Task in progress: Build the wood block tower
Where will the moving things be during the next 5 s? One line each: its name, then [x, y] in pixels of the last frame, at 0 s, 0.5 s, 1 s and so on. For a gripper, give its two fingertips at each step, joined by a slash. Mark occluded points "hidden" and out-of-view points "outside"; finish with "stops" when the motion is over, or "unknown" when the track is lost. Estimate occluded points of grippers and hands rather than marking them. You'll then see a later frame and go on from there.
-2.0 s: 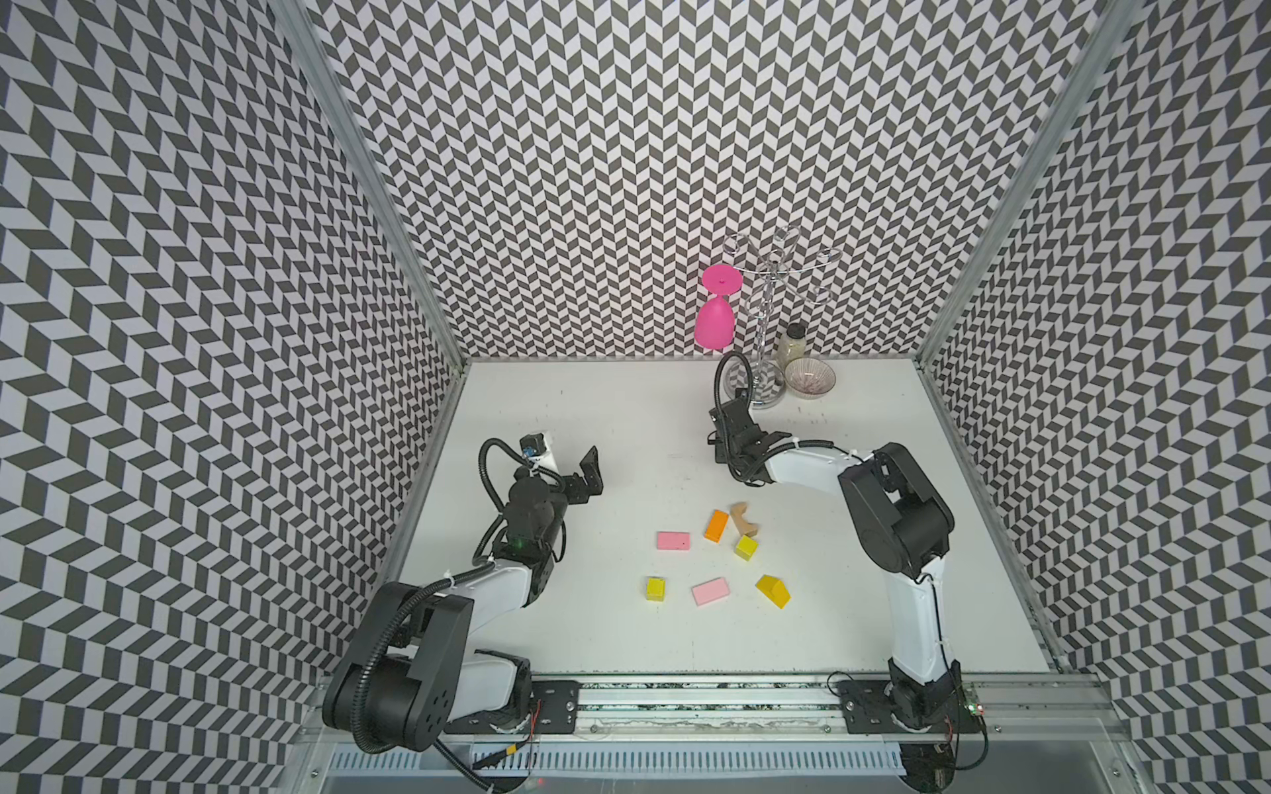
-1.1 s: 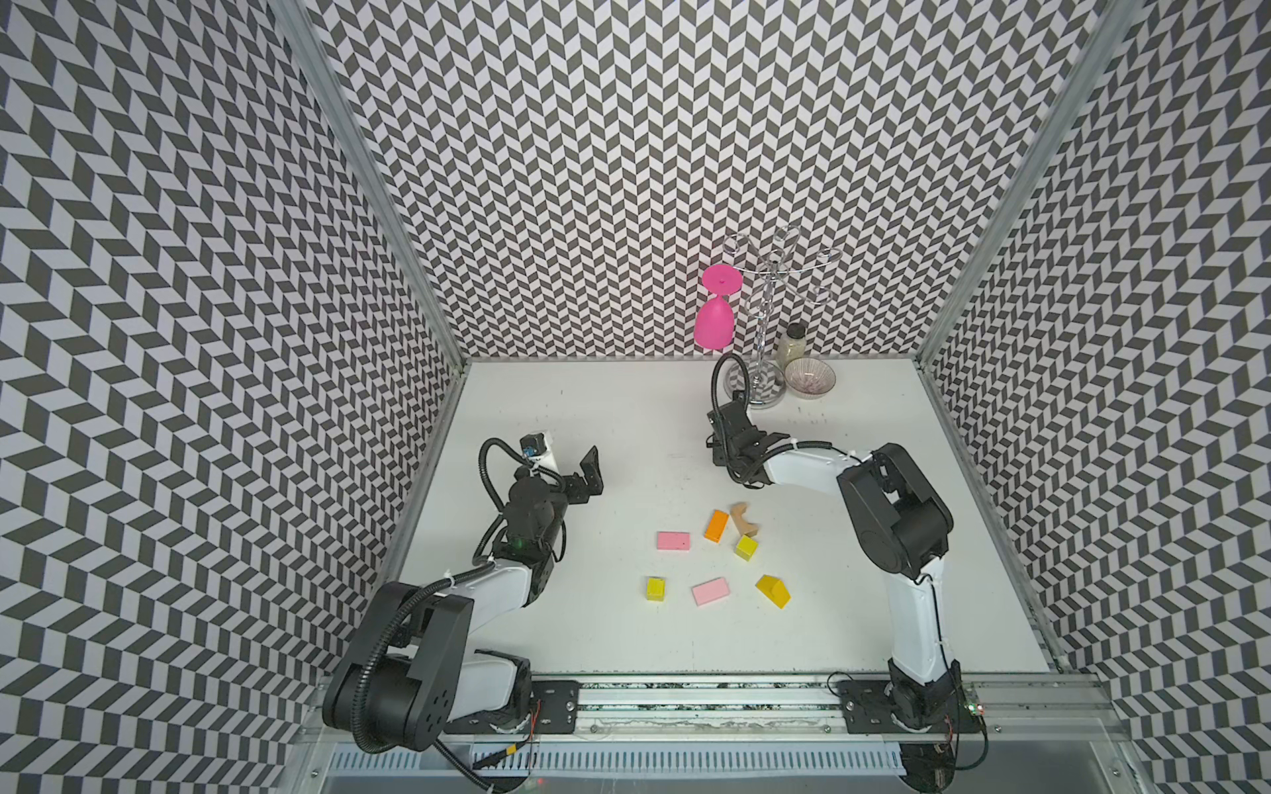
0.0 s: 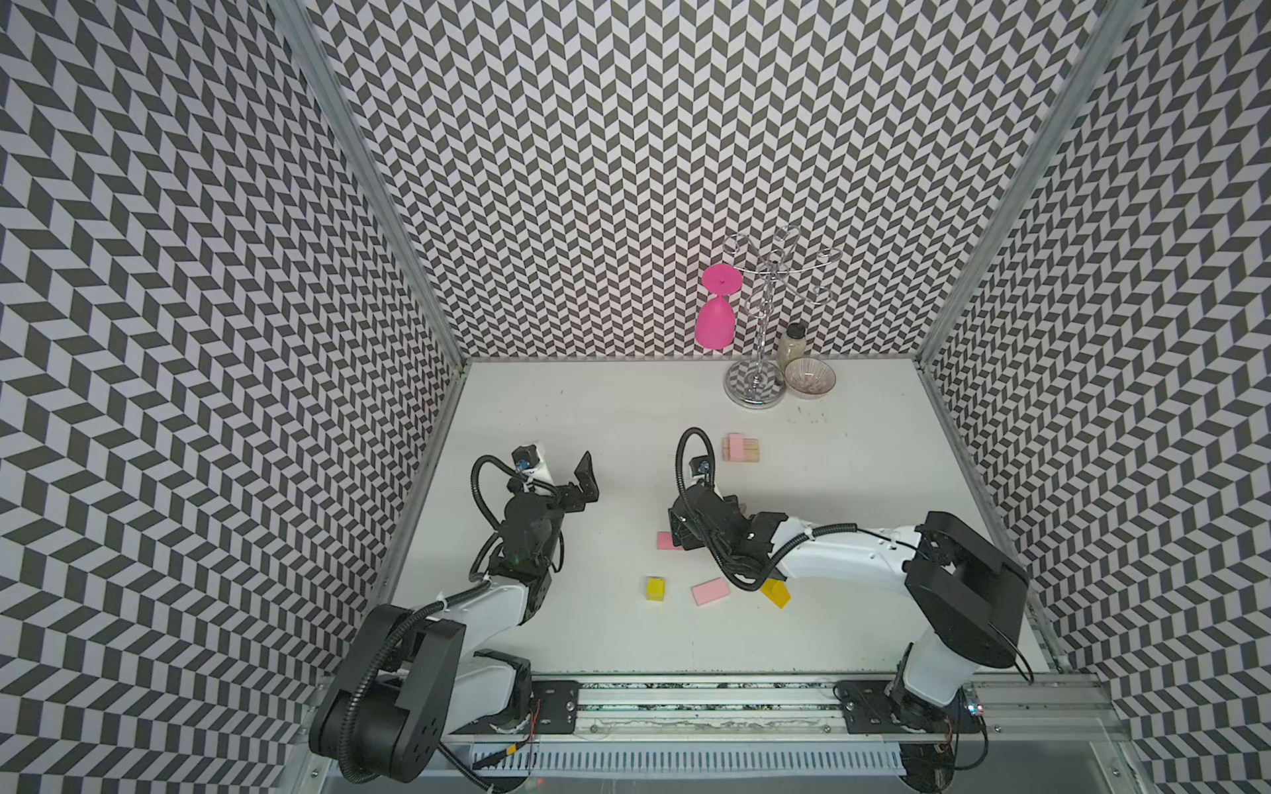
dark pink rectangular block: [673, 540] hidden hidden hidden hidden hidden hidden hidden hidden [715, 463] [782, 440]
right gripper: [671, 516]/[705, 508] [647, 540]/[687, 528] [645, 542]/[687, 532] [645, 544]/[689, 536] [647, 544]/[691, 538] [655, 542]/[691, 540] [655, 542]/[691, 540] [651, 540]/[687, 536] [647, 536]/[683, 532] [685, 478]/[726, 471] [765, 447]/[798, 430]

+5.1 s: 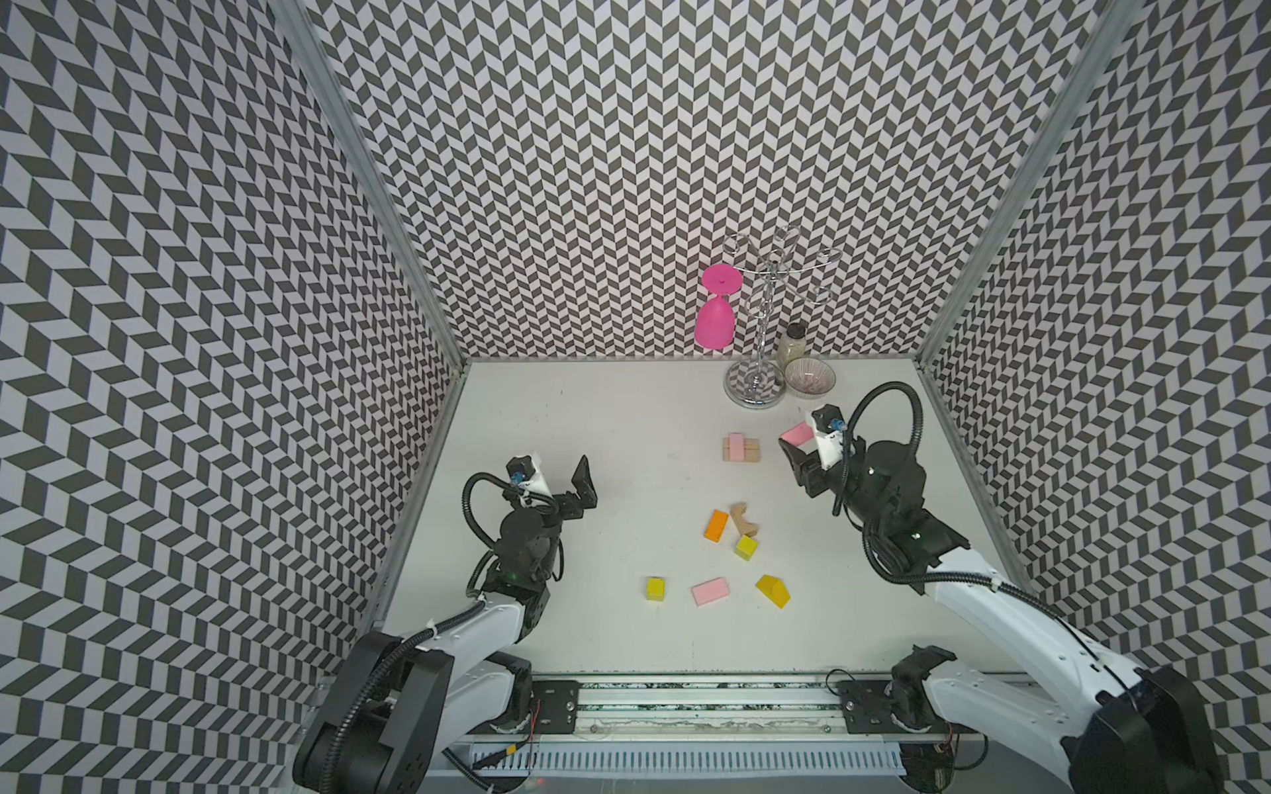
dark pink rectangular block: [798, 435] [757, 448] [773, 454] [764, 443] [760, 446] [754, 443] stops
left gripper: [532, 457]/[584, 455] [562, 463]/[611, 471] [614, 463]/[657, 491] [614, 463]/[658, 493] [616, 464]/[660, 494] [618, 464]/[661, 494] [618, 464]/[661, 494] [618, 464]/[661, 494] [618, 464]/[661, 494] [618, 463]/[661, 492] [603, 434]/[646, 448]
right gripper: [782, 443]/[814, 423] [752, 462]/[764, 434] [771, 467]/[777, 440] [762, 455]/[768, 429] [756, 460]/[764, 432] [752, 457]/[758, 429] [748, 457]/[756, 429] [747, 459]/[755, 431] [747, 466]/[753, 425] [741, 451]/[751, 411] [761, 438]/[769, 403]

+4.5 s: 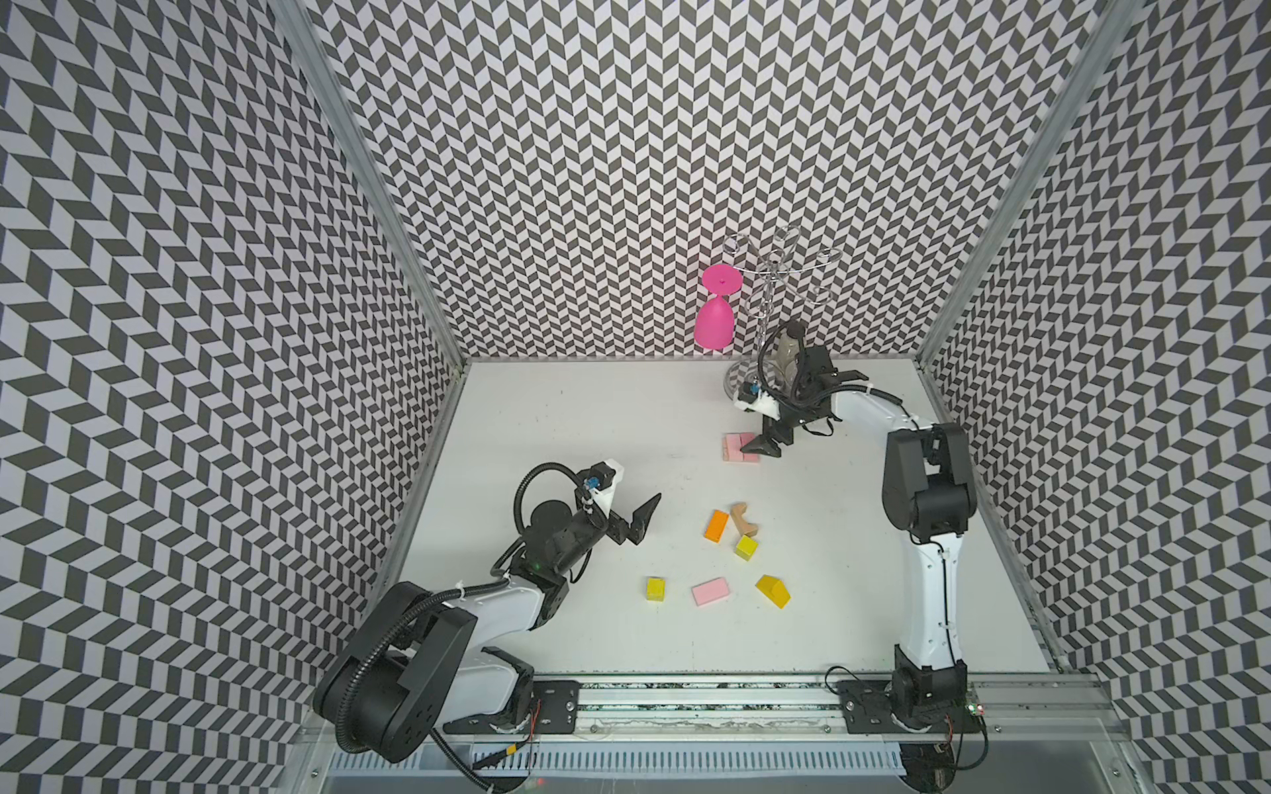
left gripper: [618, 463]/[661, 492] [603, 434]/[646, 448] [588, 406]/[630, 405] [669, 423]/[677, 437] [702, 433]/[709, 445] [717, 436]/[723, 447] stops
right gripper: [741, 451]/[751, 411] [761, 438]/[769, 403] [780, 426]/[787, 396] [784, 455]/[788, 435] [770, 453]/[773, 435] [762, 451]/[766, 435] stops

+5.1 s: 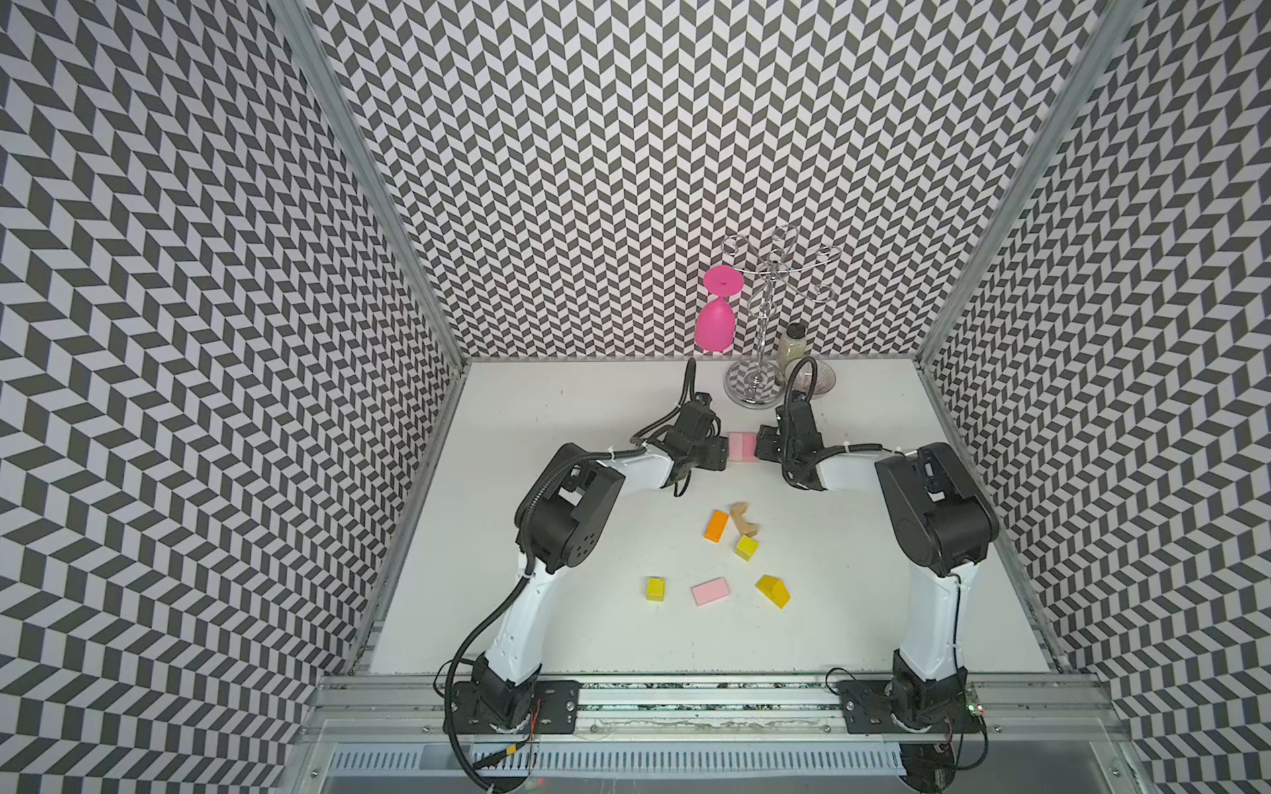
left gripper: [723, 439]/[729, 451] [723, 439]/[729, 451] [723, 439]/[729, 451] [723, 439]/[729, 451] [719, 441]/[725, 453] [708, 445]/[715, 457] [606, 466]/[634, 466] [508, 485]/[558, 475] [523, 471]/[571, 469] stops
right gripper: [755, 449]/[759, 431] [759, 452]/[763, 434] [763, 455]/[767, 437] [765, 455]/[768, 437] [764, 457]/[769, 438] [766, 460]/[772, 439] [758, 496]/[761, 468] [745, 538]/[746, 505] [737, 548]/[745, 517] [714, 552]/[727, 524] [696, 553]/[717, 530]

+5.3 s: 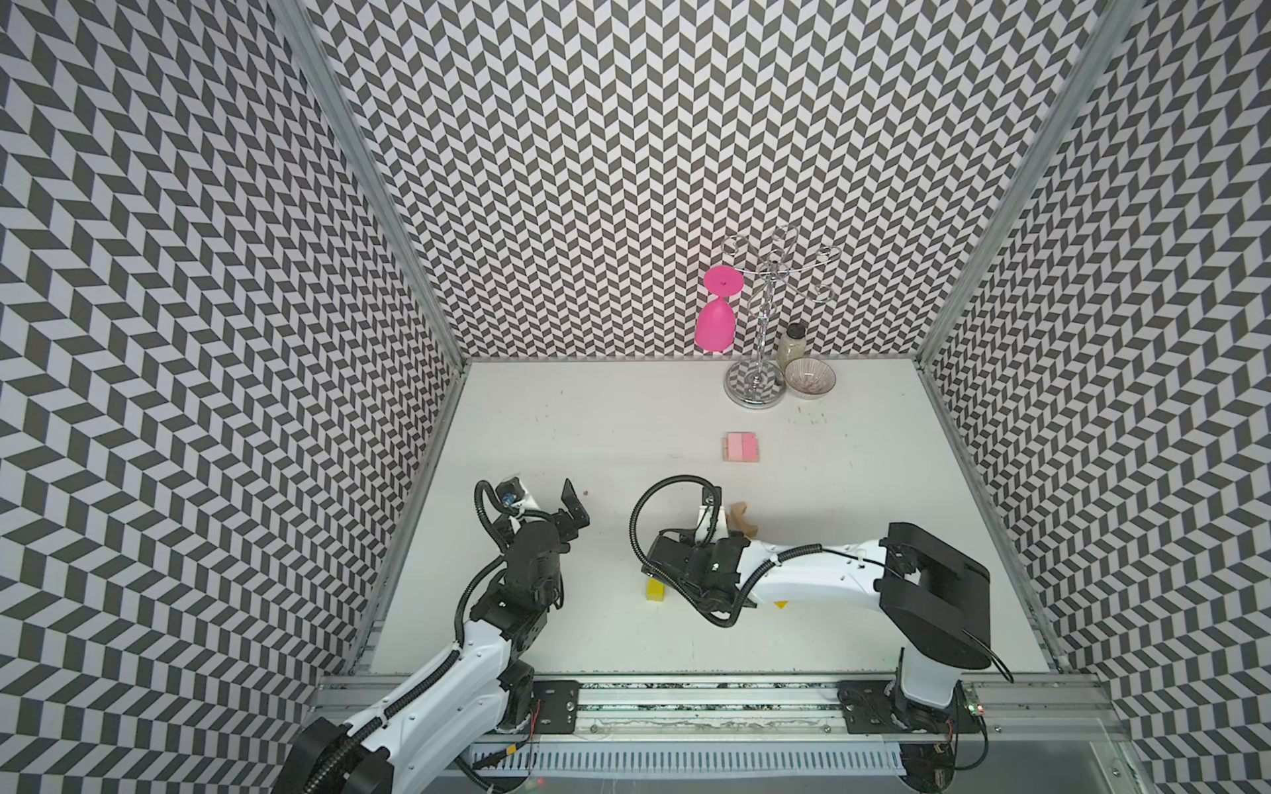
left gripper: [518, 480]/[568, 476] [518, 480]/[568, 476] [518, 480]/[568, 476] [520, 479]/[569, 475] [520, 478]/[570, 474] [543, 474]/[592, 475] [561, 474]/[608, 477] [572, 474]/[618, 478] stops
right gripper: [685, 554]/[711, 534] [714, 557]/[742, 539] [735, 556]/[757, 542] [735, 553]/[757, 541] [731, 534]/[755, 522] [740, 492]/[764, 483] [739, 455]/[762, 448] [739, 434]/[761, 428] stops

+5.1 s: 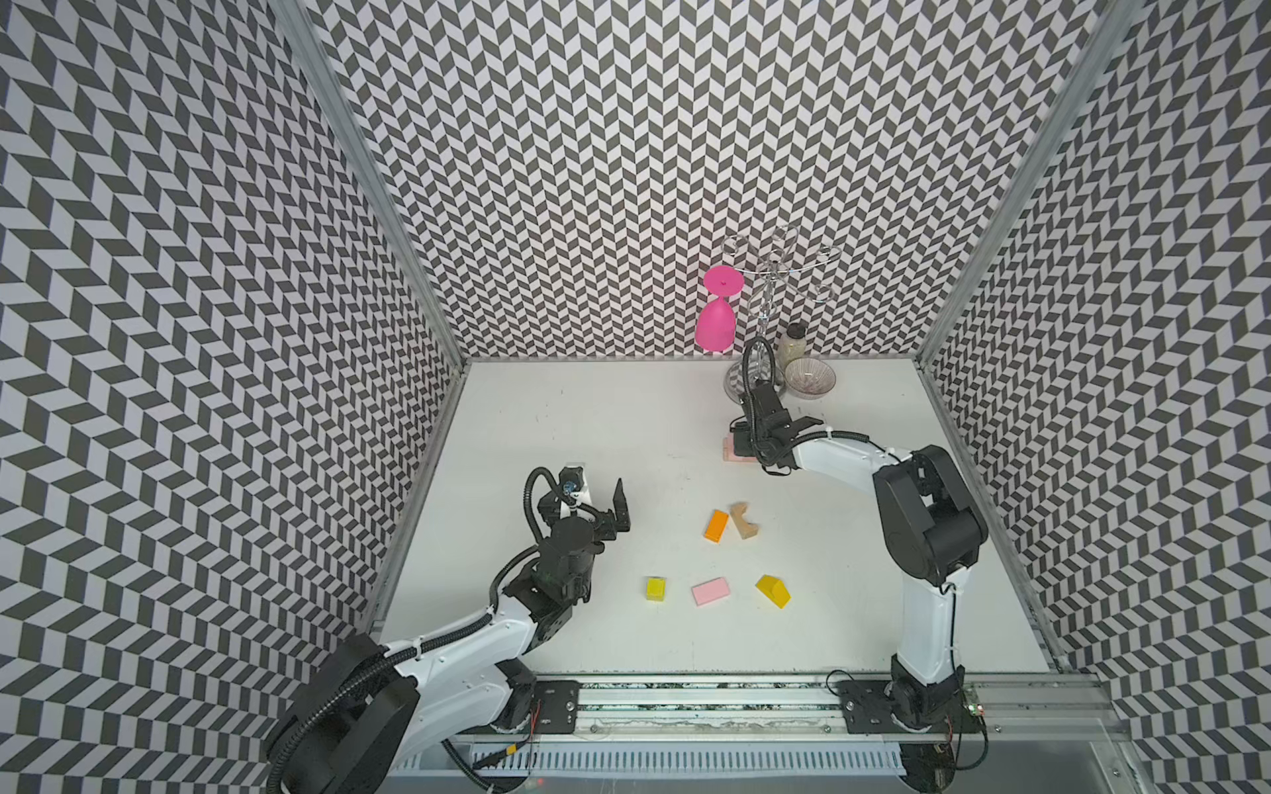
left gripper: [574, 472]/[620, 476] [574, 472]/[620, 476] [574, 472]/[622, 476] [574, 472]/[622, 478] [574, 472]/[622, 478] [576, 472]/[622, 478] [575, 472]/[621, 478] [573, 473]/[619, 478] [587, 506]/[633, 506] [622, 572]/[663, 572] [635, 605]/[671, 609]
right gripper: [741, 439]/[763, 437] [741, 439]/[763, 437] [741, 439]/[763, 437] [741, 439]/[763, 437] [741, 439]/[763, 437] [739, 439]/[764, 437] [737, 439]/[767, 437] [740, 438]/[773, 435] [778, 453]/[807, 440] [812, 482]/[840, 462] [812, 488]/[844, 472]

